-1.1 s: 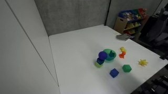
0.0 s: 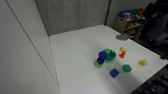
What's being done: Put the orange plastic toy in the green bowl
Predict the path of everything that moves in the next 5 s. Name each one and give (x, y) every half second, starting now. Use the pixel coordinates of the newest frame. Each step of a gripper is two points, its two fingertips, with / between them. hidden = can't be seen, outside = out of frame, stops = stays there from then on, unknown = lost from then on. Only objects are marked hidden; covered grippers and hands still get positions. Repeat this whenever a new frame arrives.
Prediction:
orange plastic toy: (122, 55) (122, 55) (122, 55) (122, 55) (122, 55) (122, 55) (122, 55) (121, 53) (120, 49) (117, 47) (112, 46)
gripper: (154, 23)/(143, 24) (147, 30)/(136, 31) (142, 37)/(132, 38) (141, 39)/(131, 39) (136, 43)/(127, 43) (134, 49)/(126, 48) (131, 52)/(123, 52) (127, 54)/(121, 54) (125, 50)/(123, 50) (120, 44)/(118, 44) (114, 44)/(113, 44)

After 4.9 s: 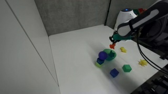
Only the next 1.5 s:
orange plastic toy: (113, 46) (109, 48) (107, 50) (106, 51)
gripper: (115, 44)/(113, 44) (111, 46)/(110, 46) (112, 47)/(109, 46) (123, 40)/(114, 40)

